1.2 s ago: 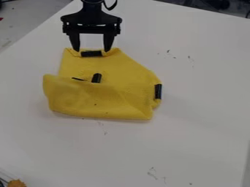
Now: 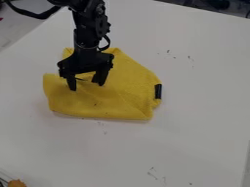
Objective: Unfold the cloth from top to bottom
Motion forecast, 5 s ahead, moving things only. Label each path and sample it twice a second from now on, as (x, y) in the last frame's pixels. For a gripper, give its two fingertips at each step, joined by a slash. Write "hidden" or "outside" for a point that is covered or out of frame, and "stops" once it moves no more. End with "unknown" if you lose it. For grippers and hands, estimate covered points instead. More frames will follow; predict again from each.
black robot gripper: (73, 91)/(101, 85) (80, 89)/(95, 86) (85, 85)/(92, 84) (88, 78)/(94, 77) (89, 74)/(97, 72) (85, 73)/(101, 71) (78, 83)/(103, 77) (78, 89)/(100, 83) (85, 89)/(96, 84) (91, 87)/(95, 85) (91, 100)/(95, 96)

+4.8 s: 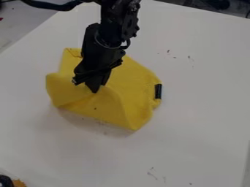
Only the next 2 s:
yellow cloth: (102, 88) (101, 91) (100, 93) (98, 97) (97, 101)
black robot gripper: (94, 93)/(97, 90) (85, 110)/(89, 106) (70, 121)/(80, 116) (56, 121)/(79, 114) (42, 120)/(79, 112)

